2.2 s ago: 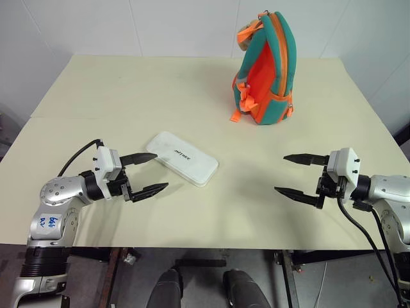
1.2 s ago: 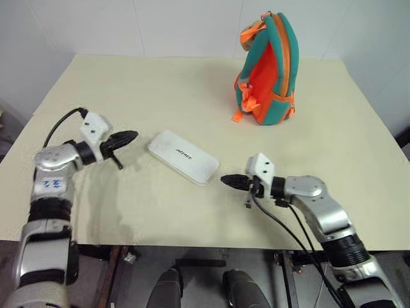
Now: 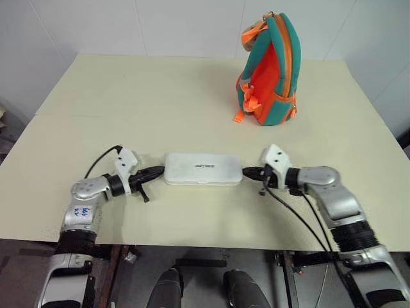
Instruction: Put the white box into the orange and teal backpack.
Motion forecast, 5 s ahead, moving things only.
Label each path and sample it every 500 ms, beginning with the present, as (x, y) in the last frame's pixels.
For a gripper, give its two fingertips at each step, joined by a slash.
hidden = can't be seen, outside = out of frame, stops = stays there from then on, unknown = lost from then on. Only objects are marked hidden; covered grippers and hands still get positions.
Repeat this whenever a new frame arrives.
white box: (203, 169) (218, 178) (222, 181) (223, 181) (225, 182) (230, 184) (233, 181) (231, 180) (213, 175) (193, 164) (187, 166)
orange and teal backpack: (268, 73) (268, 73) (268, 73) (268, 73) (268, 73) (268, 73) (268, 73) (266, 72) (263, 71) (259, 69) (252, 67)
tan plush zipper charm: (249, 37) (249, 37) (249, 37) (249, 37) (249, 37) (249, 37) (249, 37) (247, 36) (243, 35) (239, 34) (233, 32)
left gripper: (165, 167)/(165, 170) (177, 178)/(178, 181) (184, 181)/(186, 182) (191, 180)/(194, 180) (196, 180)/(201, 177) (200, 180)/(206, 177) (202, 177)/(208, 169) (202, 177)/(207, 168) (190, 175)/(194, 170) (170, 167)/(173, 163) (164, 170)/(168, 166)
right gripper: (242, 169)/(242, 172) (258, 176)/(257, 182) (260, 179)/(257, 186) (257, 181)/(251, 187) (255, 184)/(247, 188) (257, 183)/(249, 186) (259, 181)/(251, 184) (257, 181)/(249, 184) (266, 156)/(253, 163) (286, 102)/(265, 113) (283, 73)/(264, 82)

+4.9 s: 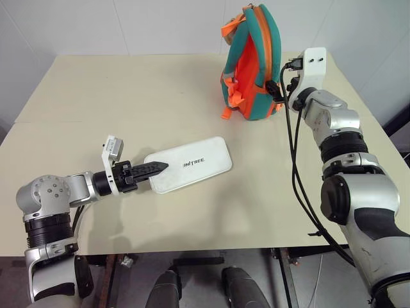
white box: (188, 165) (183, 168) (181, 170) (181, 170) (181, 169) (193, 169) (202, 168) (200, 169) (200, 170) (189, 170) (183, 171)
orange and teal backpack: (253, 67) (248, 66) (245, 67) (244, 67) (242, 68) (283, 93) (318, 115) (325, 120) (316, 118) (314, 112) (300, 107)
tan plush zipper charm: (234, 32) (231, 32) (229, 32) (228, 33) (224, 33) (253, 56) (279, 74) (290, 77) (278, 78) (279, 72) (276, 63)
left gripper: (165, 169)/(169, 165) (161, 174)/(164, 169) (160, 175)/(163, 172) (160, 175)/(163, 171) (160, 175)/(163, 171) (171, 173)/(174, 169) (179, 171)/(183, 168) (177, 172)/(181, 168) (177, 174)/(182, 170) (168, 176)/(172, 172) (162, 177)/(166, 173)
right gripper: (286, 74)/(266, 83) (275, 71)/(255, 79) (268, 72)/(251, 80) (266, 75)/(251, 83) (261, 78)/(251, 85) (307, 113)/(298, 117) (344, 145)/(336, 148) (349, 156)/(334, 164) (333, 135)/(315, 149) (296, 121)/(274, 128) (281, 111)/(259, 118)

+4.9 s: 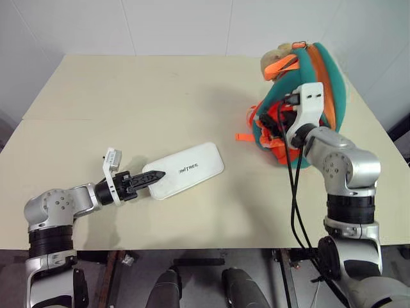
white box: (183, 171) (183, 171) (183, 171) (184, 169) (180, 167) (159, 167) (158, 164) (159, 125) (176, 105) (179, 100) (178, 104)
orange and teal backpack: (300, 107) (296, 106) (296, 104) (291, 103) (288, 100) (266, 114) (266, 135) (272, 141) (272, 147) stops
tan plush zipper charm: (277, 63) (272, 65) (272, 64) (272, 61) (267, 53) (218, 96) (241, 130) (243, 141) (241, 148) (244, 149) (240, 145)
left gripper: (162, 177)/(166, 173) (162, 177)/(166, 173) (162, 177)/(166, 173) (163, 176)/(167, 173) (159, 174)/(163, 170) (138, 179)/(142, 175) (138, 180)/(141, 176) (126, 155)/(130, 153) (142, 132)/(149, 130) (143, 127)/(148, 127) (143, 128)/(149, 133)
right gripper: (282, 111)/(260, 117) (280, 109)/(256, 122) (281, 99)/(254, 104) (275, 90)/(252, 96) (259, 81)/(250, 84) (229, 129)/(224, 126) (270, 167)/(267, 165) (266, 175)/(262, 173) (265, 181)/(261, 180) stops

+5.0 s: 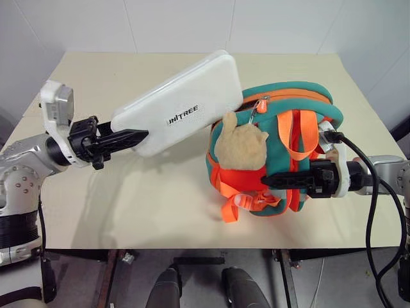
white box: (178, 104) (186, 121) (184, 123) (181, 125) (196, 126) (197, 134) (222, 130) hidden hidden hidden hidden
tan plush zipper charm: (240, 145) (249, 149) (246, 152) (243, 147) (250, 148) (246, 150) (239, 144) (230, 133) (231, 141) (228, 142) (227, 142)
left gripper: (143, 128)/(149, 133) (152, 145)/(158, 158) (152, 144)/(154, 159) (151, 143)/(151, 157) (164, 134)/(163, 148) (164, 136)/(161, 151) (199, 127)/(194, 142) (227, 118)/(220, 136) (218, 108)/(214, 136) (194, 119)/(193, 146) (210, 120)/(209, 123)
right gripper: (265, 182)/(261, 180) (266, 180)/(262, 179) (263, 183)/(259, 182) (262, 182)/(258, 181) (261, 182)/(258, 181) (259, 184)/(256, 182) (256, 185)/(252, 183) (253, 186)/(249, 185) (252, 188)/(249, 187) (249, 188)/(245, 187) (249, 187)/(245, 186)

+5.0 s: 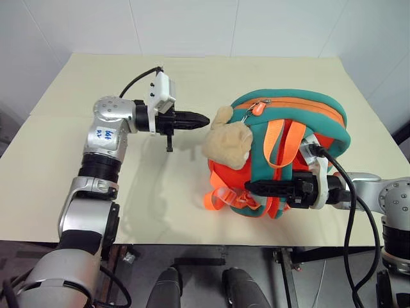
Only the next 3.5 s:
orange and teal backpack: (277, 151) (276, 151) (275, 151) (274, 151) (275, 150) (270, 150) (269, 149) (277, 151)
tan plush zipper charm: (227, 142) (227, 143) (227, 144) (225, 141) (227, 140) (199, 120) (178, 120) (197, 157)
left gripper: (210, 120)/(209, 123) (210, 120)/(209, 127) (209, 121)/(209, 131) (212, 123)/(217, 152) (225, 129)/(229, 162) (194, 119)/(197, 135) (177, 120)/(178, 134) (197, 158)/(199, 168)

